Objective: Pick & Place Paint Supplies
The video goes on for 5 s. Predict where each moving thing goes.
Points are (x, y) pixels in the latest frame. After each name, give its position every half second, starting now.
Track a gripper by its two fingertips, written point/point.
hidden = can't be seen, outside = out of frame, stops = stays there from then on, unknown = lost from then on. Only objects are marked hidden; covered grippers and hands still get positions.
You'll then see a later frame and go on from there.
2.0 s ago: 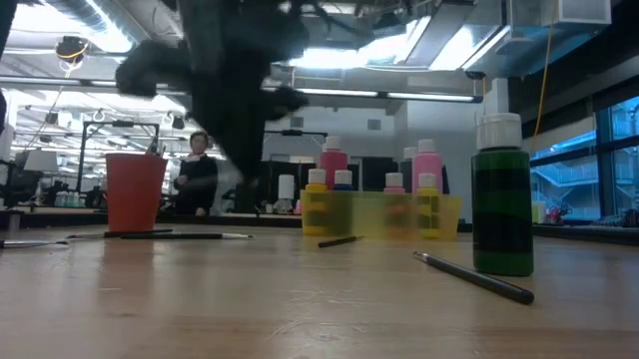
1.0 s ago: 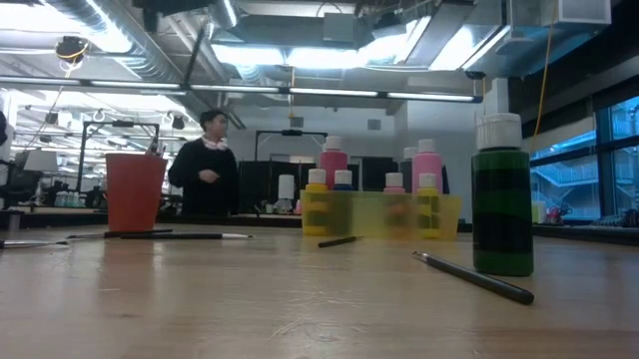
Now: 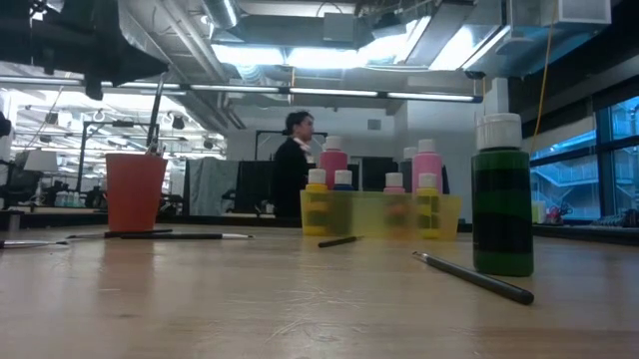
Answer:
black paintbrush: (155, 118) (150, 146) (145, 173) (143, 184) stops
robot's left gripper: (168, 68)/(168, 68) (165, 83)/(165, 83) (161, 92)/(162, 91) (160, 81)/(166, 74) outside outside outside outside outside outside outside

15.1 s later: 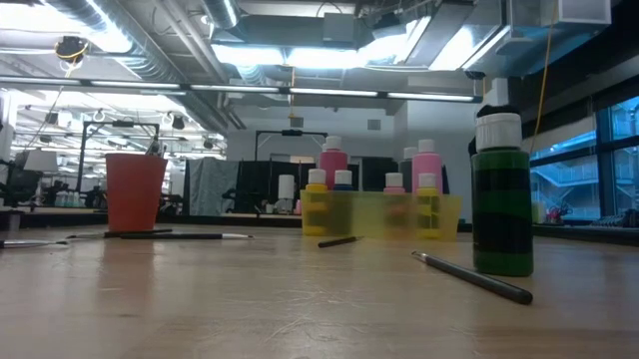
orange paint bottle with black stripes: hidden hidden hidden hidden hidden hidden hidden hidden hidden (384, 48) (374, 87)
robot's right gripper: outside outside outside outside outside outside outside outside outside (387, 26)/(382, 32) (376, 66)/(371, 72)

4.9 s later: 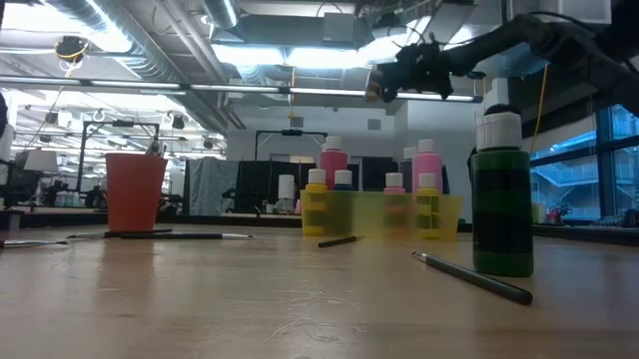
orange paint bottle with black stripes: (374, 85) (369, 103) (364, 122) (363, 141) (367, 158) (367, 176) (367, 184) (369, 155) (372, 127) (383, 92) (426, 52)
robot's left gripper: outside (253, 0)/outside (253, 3)/outside (253, 6)/outside (259, 8)/outside (260, 10)/outside (260, 15)/(271, 4) (261, 15)/(271, 4) (260, 15)/(269, 5) (241, 22)/(247, 14) (240, 20)/(241, 14)
robot's right gripper: (377, 64)/(372, 70) (368, 77)/(363, 82) (365, 105)/(360, 110) (364, 120)/(359, 126) (365, 137)/(359, 143) (366, 155)/(361, 161) (363, 171)/(359, 176) (365, 152)/(361, 157) (361, 109)/(357, 114) (365, 66)/(361, 73) (420, 17)/(419, 25)

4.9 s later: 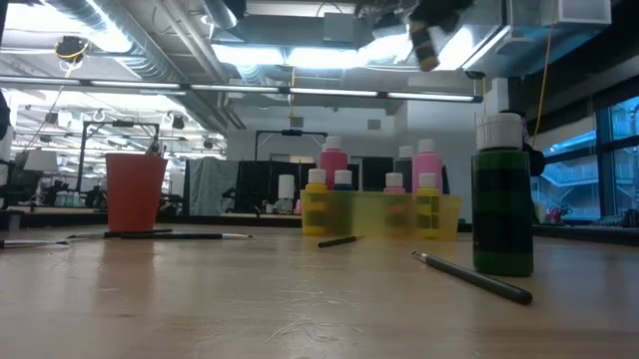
orange paint bottle with black stripes: (422, 43) (439, 88) (452, 136) (452, 151) (452, 157) (449, 168) (446, 180) (446, 187) (446, 195) (445, 204) (443, 207)
robot's left gripper: (240, 21)/(242, 15) (241, 20)/(240, 14) (240, 24)/(240, 17) (244, 31)/(246, 22) (250, 30)/(253, 21) (251, 29)/(255, 20) (251, 29)/(255, 20) (252, 29)/(256, 20) stops
robot's right gripper: (406, 23)/(405, 30) (442, 46)/(442, 55) (442, 113)/(445, 119) (444, 129)/(448, 135) (445, 135)/(448, 141) (442, 141)/(446, 147) (435, 156)/(439, 161) (438, 165)/(442, 169) (439, 170)/(443, 174) (436, 177)/(440, 181) (434, 175)/(441, 181)

